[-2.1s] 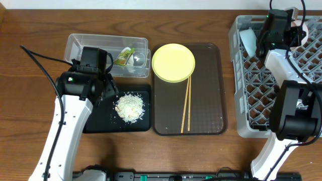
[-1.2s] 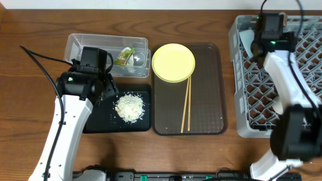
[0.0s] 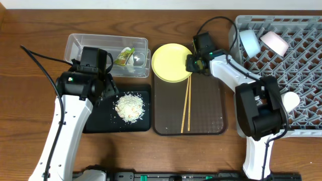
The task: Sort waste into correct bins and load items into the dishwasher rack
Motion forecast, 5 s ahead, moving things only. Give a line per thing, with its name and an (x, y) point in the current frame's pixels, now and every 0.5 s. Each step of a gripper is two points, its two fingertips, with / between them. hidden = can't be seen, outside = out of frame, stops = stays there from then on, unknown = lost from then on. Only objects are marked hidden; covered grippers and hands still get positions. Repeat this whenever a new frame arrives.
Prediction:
yellow plate: (173, 63) (198, 47) (243, 45) (283, 63) (273, 69) (270, 72) stops
wooden chopstick: (189, 103) (189, 103) (189, 103) (189, 103) (189, 103) (189, 103) (189, 103) (189, 103) (194, 103) (224, 76) (247, 74)
robot's right gripper: (192, 65)/(194, 65) (201, 58)/(201, 58) (283, 32)/(283, 32) (313, 56)/(313, 56) (288, 55)/(303, 54) (233, 51)/(252, 48) (195, 97)/(208, 95) (188, 107)/(199, 107) (196, 108)/(197, 108) (222, 82)/(222, 82) (254, 76)/(255, 76)

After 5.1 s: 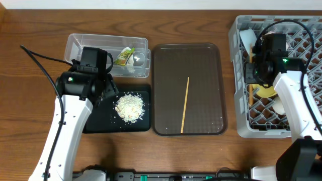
wooden chopstick: (251, 75) (248, 89) stops
wooden chopstick: (185, 105) (185, 105) (185, 105) (186, 105) (205, 90) (238, 83) (251, 84) (249, 87) (248, 89) stops
robot's left gripper: (92, 95)/(114, 88) (93, 95)/(115, 88) (93, 95)/(115, 88) (93, 95)/(115, 88) (93, 95)/(115, 88) (93, 95)/(115, 88) (93, 95)/(115, 88) (96, 89)/(119, 86) (96, 104)/(120, 104) (91, 117)/(115, 115) (91, 117)/(115, 115)
robot's right gripper: (251, 76)/(256, 76) (229, 70)/(242, 70) (185, 95)/(197, 93) (185, 107)/(189, 106) (204, 95)/(204, 95) (251, 78)/(251, 78) (248, 74)/(257, 75) (241, 64)/(258, 65) (241, 81)/(266, 83) (238, 110)/(266, 113) (237, 116)/(265, 119)

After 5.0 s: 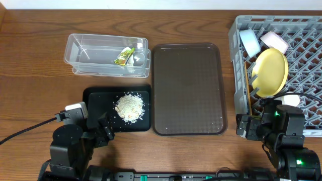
robot's left gripper: (91, 117)/(115, 115) (91, 117)/(115, 115) (91, 117)/(115, 115) (91, 117)/(115, 115) (91, 117)/(115, 115) (91, 119)/(115, 117) (93, 106)/(115, 106) (100, 102)/(122, 104) stops
robot's right gripper: (237, 116)/(265, 119) (237, 105)/(267, 102) (236, 99)/(266, 96) (231, 104)/(259, 102) stops

